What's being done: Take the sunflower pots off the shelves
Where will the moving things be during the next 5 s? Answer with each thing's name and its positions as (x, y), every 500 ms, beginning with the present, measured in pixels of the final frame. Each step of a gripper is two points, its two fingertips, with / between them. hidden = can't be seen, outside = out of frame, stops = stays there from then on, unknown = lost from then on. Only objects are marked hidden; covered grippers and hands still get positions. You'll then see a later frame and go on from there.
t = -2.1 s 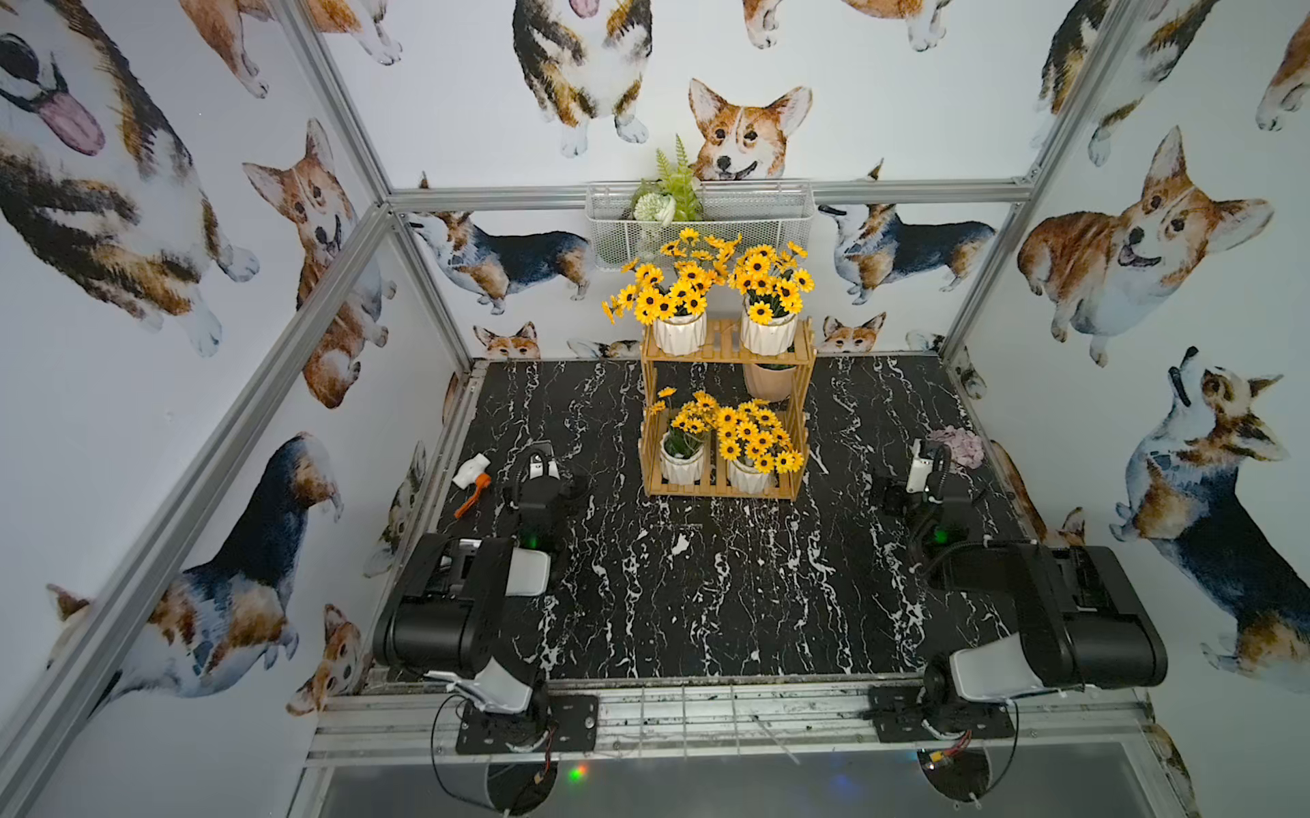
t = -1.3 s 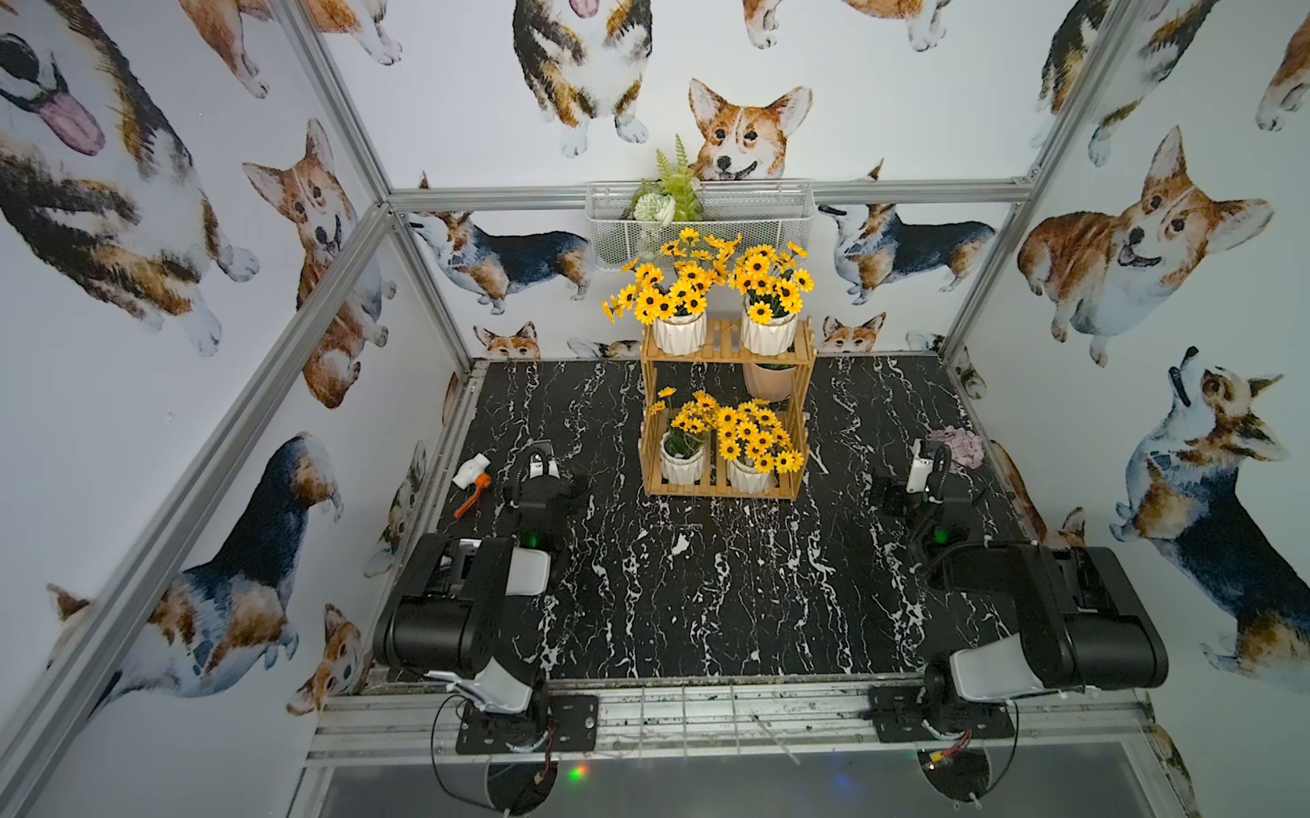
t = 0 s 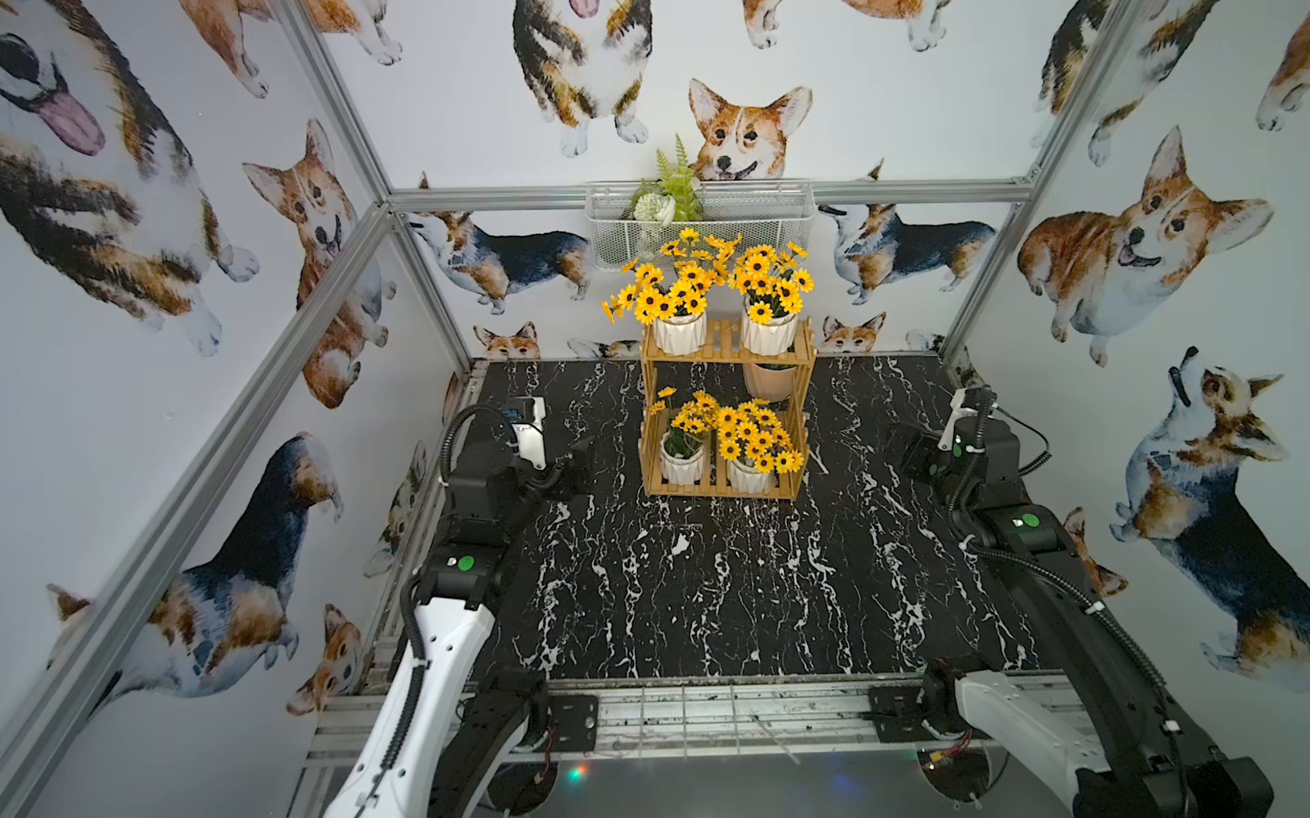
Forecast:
wooden two-tier shelf: (727, 407) (727, 407) (727, 407) (727, 407) (727, 407) (727, 407) (729, 423) (712, 437) (696, 446) stops
white sunflower pot: (673, 297) (673, 297) (673, 297) (673, 297) (673, 297) (673, 297) (678, 309) (654, 324) (635, 335) stops
white sunflower pot: (770, 299) (770, 299) (770, 299) (770, 299) (770, 299) (770, 299) (776, 315) (755, 329) (738, 335) stops
white sunflower pot: (684, 436) (684, 436) (684, 436) (684, 436) (684, 436) (684, 436) (684, 450) (667, 467) (654, 480) stops
white sunflower pot: (755, 446) (755, 446) (755, 446) (755, 446) (755, 446) (755, 446) (755, 462) (740, 478) (730, 486) stops
left gripper: (575, 444)/(585, 450) (616, 464)/(624, 470) (635, 456)/(644, 464) (639, 447)/(656, 458) (641, 442)/(660, 453) (643, 444)/(655, 450) (645, 454)/(657, 460) (631, 469)/(642, 475) (619, 481)/(629, 487) (610, 483)/(628, 492) (592, 474)/(619, 488)
right gripper: (893, 431)/(899, 425) (870, 446)/(876, 440) (862, 451)/(868, 445) (858, 452)/(864, 446) (856, 452)/(862, 446) (858, 452)/(864, 446) (858, 452)/(864, 446) (858, 452)/(864, 446) (856, 453)/(862, 447) (854, 454)/(861, 447) (840, 450)/(850, 441)

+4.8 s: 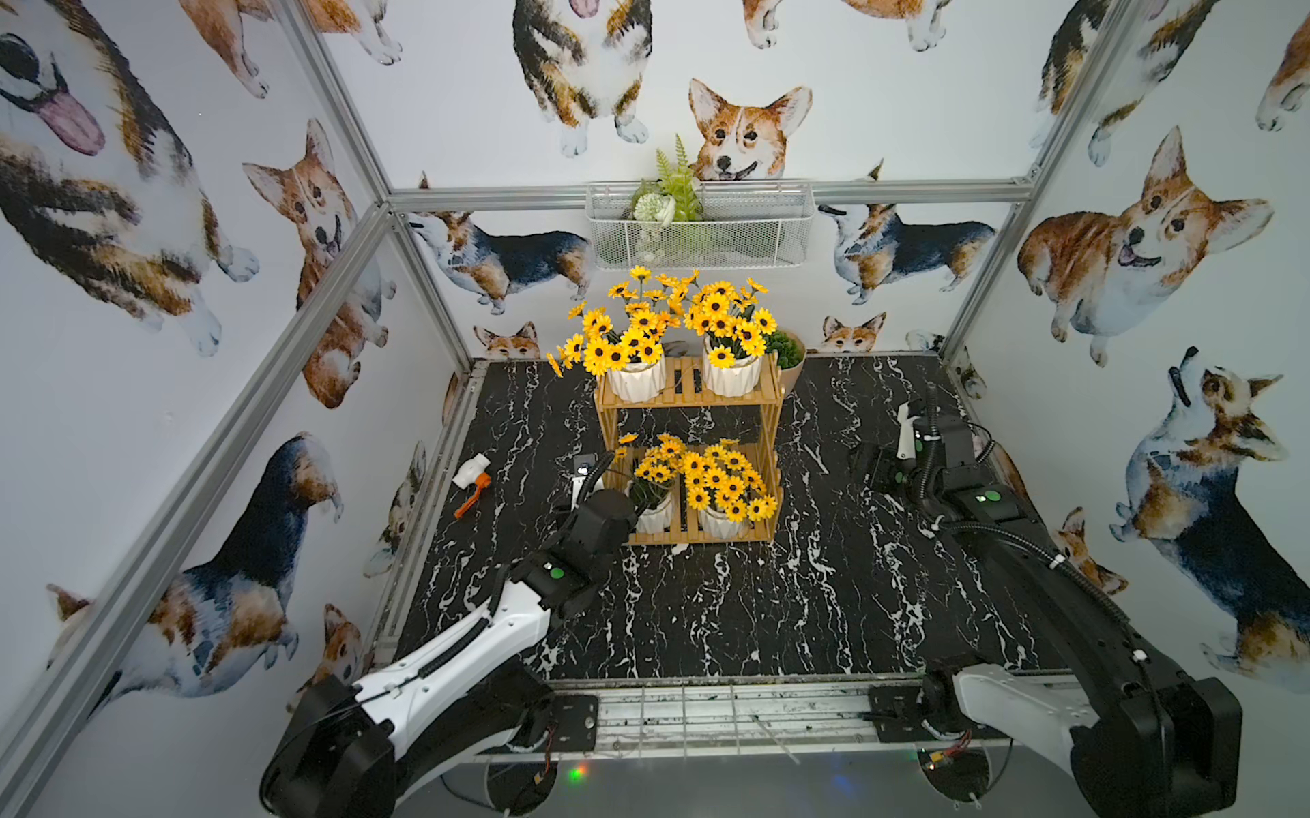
left gripper: (606, 481)/(632, 493) (571, 464)/(599, 481) (547, 446)/(573, 467) (547, 433)/(568, 455) (547, 420)/(562, 444) stops
right gripper: (851, 454)/(860, 446) (823, 445)/(837, 434) (798, 432)/(815, 416) (784, 414)/(799, 394) (770, 396)/(783, 372) (764, 389)/(777, 360) (760, 384)/(773, 351) (754, 384)/(768, 348) (747, 384)/(761, 348) (737, 381)/(753, 348) (731, 377)/(747, 346)

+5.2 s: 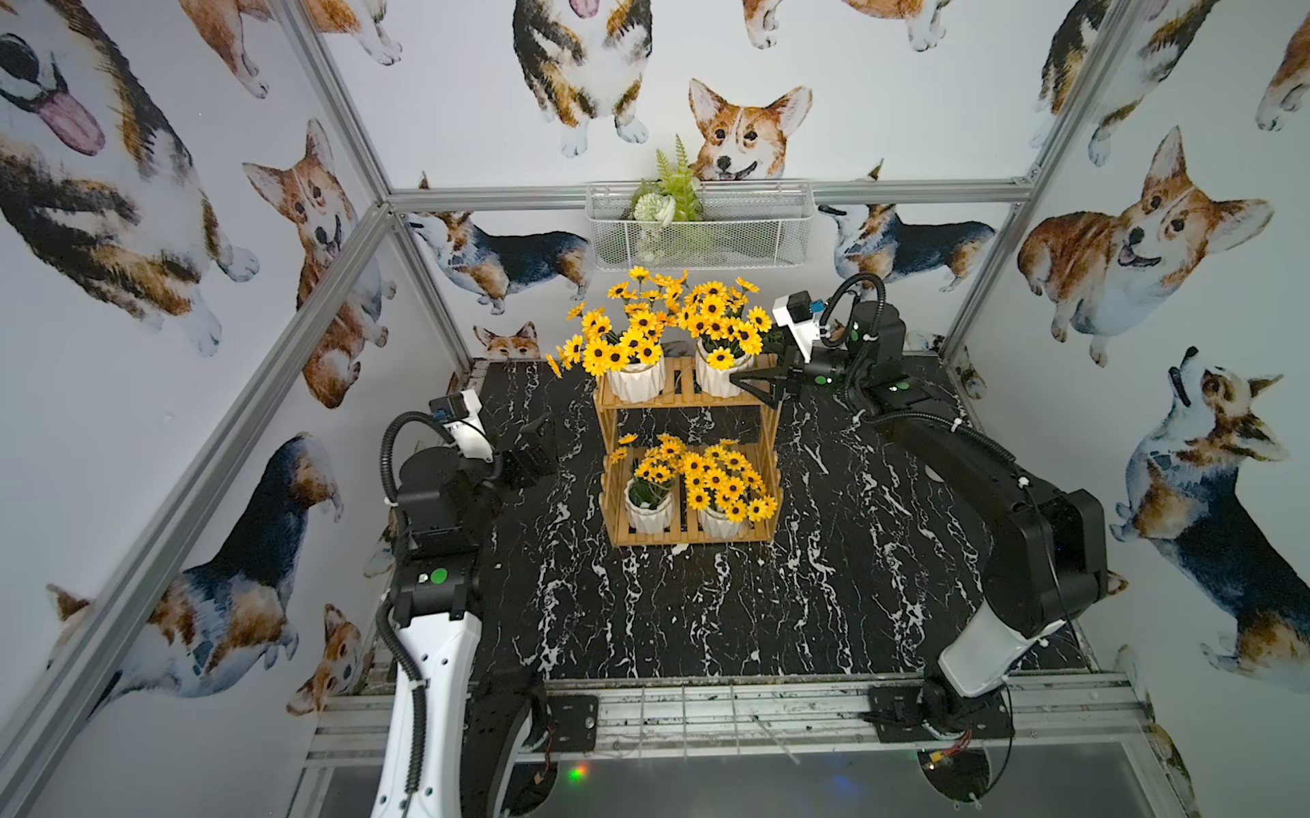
right gripper: (729, 376)/(745, 346) (725, 376)/(741, 346) (716, 374)/(735, 344) (711, 371)/(730, 342) (706, 369)/(724, 342) (702, 367)/(720, 342) (700, 366)/(716, 342) (700, 367)/(716, 345) (701, 368)/(718, 348) (708, 368)/(725, 348) (718, 373)/(735, 353)

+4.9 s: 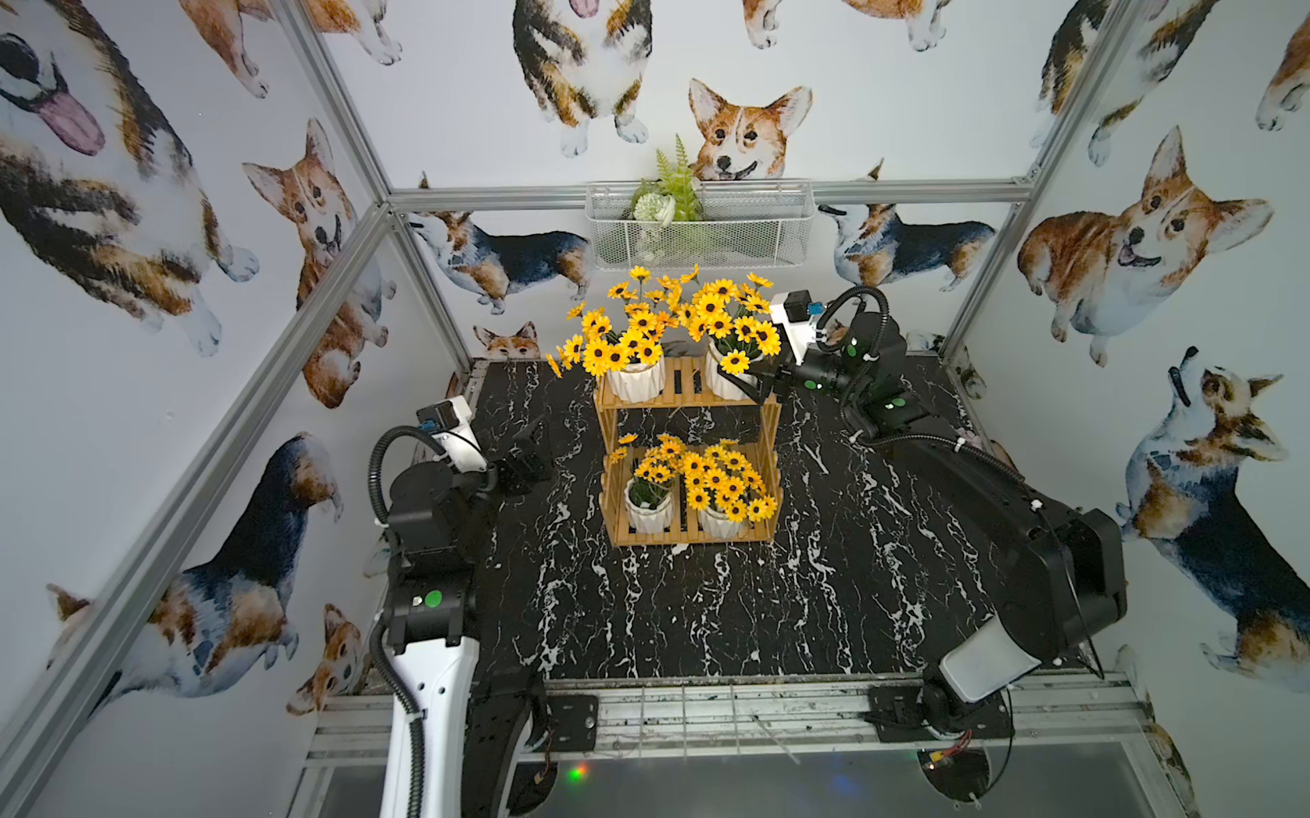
white sunflower pot: (733, 335) (740, 356) (738, 391) (718, 452) (692, 495) (660, 519) (633, 540) (607, 564) (589, 575) (576, 577) (568, 581)
right gripper: (716, 368)/(733, 348) (726, 394)/(743, 372) (727, 432)/(742, 409) (710, 494)/(722, 470) (687, 535)/(696, 511) (657, 558)/(664, 532) (631, 576)/(637, 549) (607, 595)/(611, 569) (590, 606)/(593, 579) (578, 607)/(580, 581) (571, 610)/(573, 584)

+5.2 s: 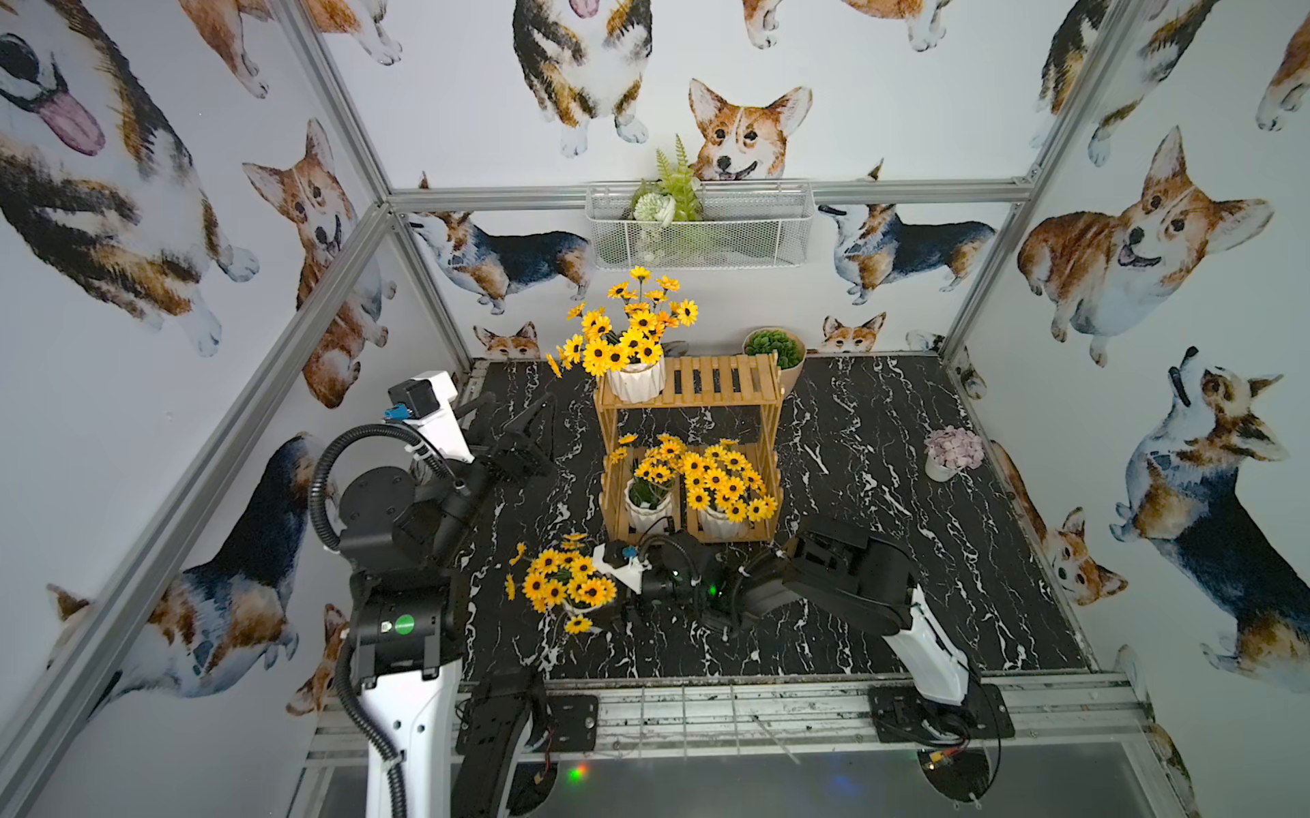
left gripper: (547, 397)/(561, 423) (547, 397)/(561, 423) (547, 398)/(561, 424) (547, 400)/(561, 426) (547, 401)/(561, 427) (547, 401)/(561, 427) (547, 402)/(561, 428) (547, 402)/(562, 429) (553, 402)/(566, 429) (564, 407)/(574, 432) (577, 417)/(588, 431)
right gripper: (569, 611)/(571, 585) (565, 611)/(567, 585) (569, 615)/(568, 581) (572, 618)/(569, 578) (575, 620)/(570, 577) (580, 622)/(572, 577) (588, 620)/(580, 575) (602, 616)/(596, 572) (628, 603)/(628, 562) (668, 564)/(678, 529) (713, 485)/(730, 461)

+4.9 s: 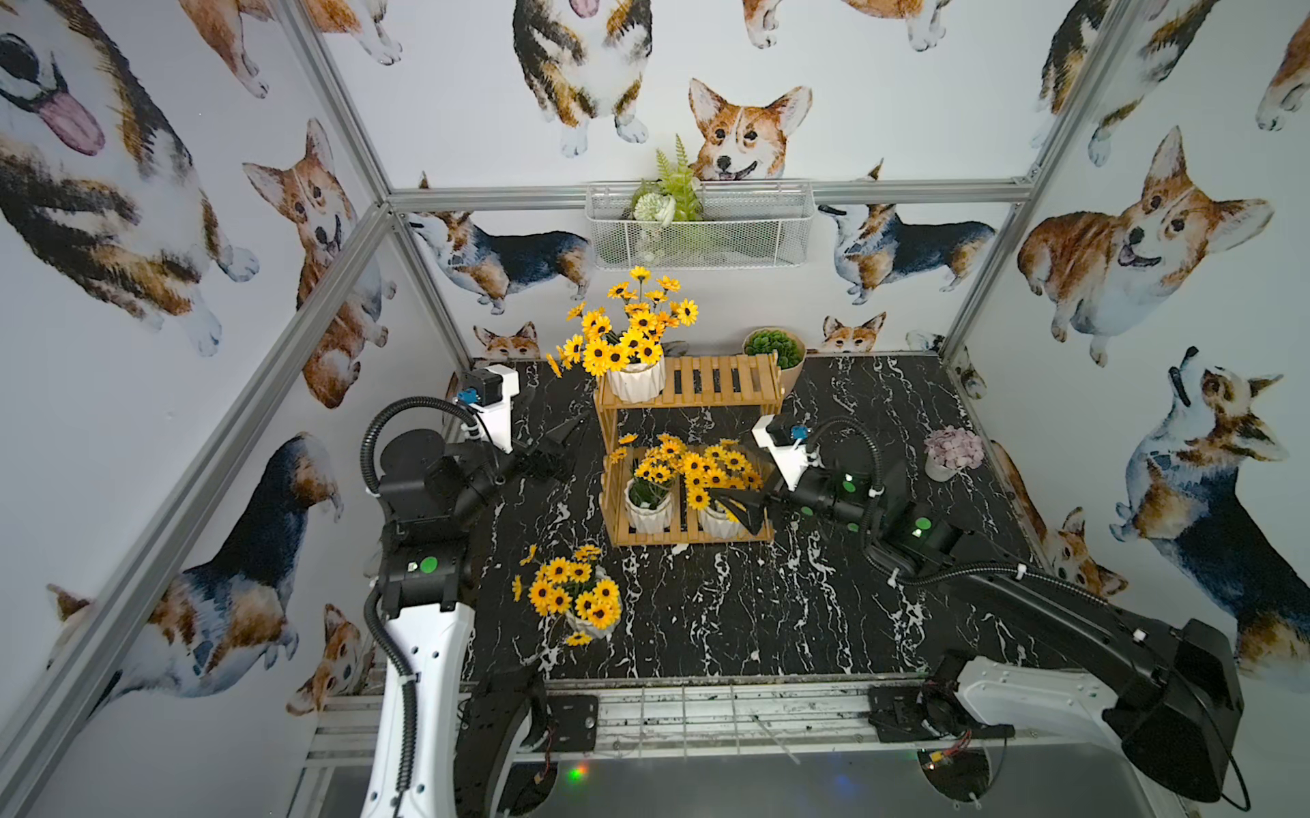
left gripper: (575, 417)/(585, 434) (585, 415)/(600, 423) (594, 396)/(613, 404) (602, 382)/(623, 396) (608, 373)/(631, 392) (615, 366)/(637, 387) (622, 361)/(645, 383) (628, 357)/(650, 380) stops
right gripper: (706, 495)/(723, 470) (739, 444)/(757, 425) (751, 423)/(767, 407) stops

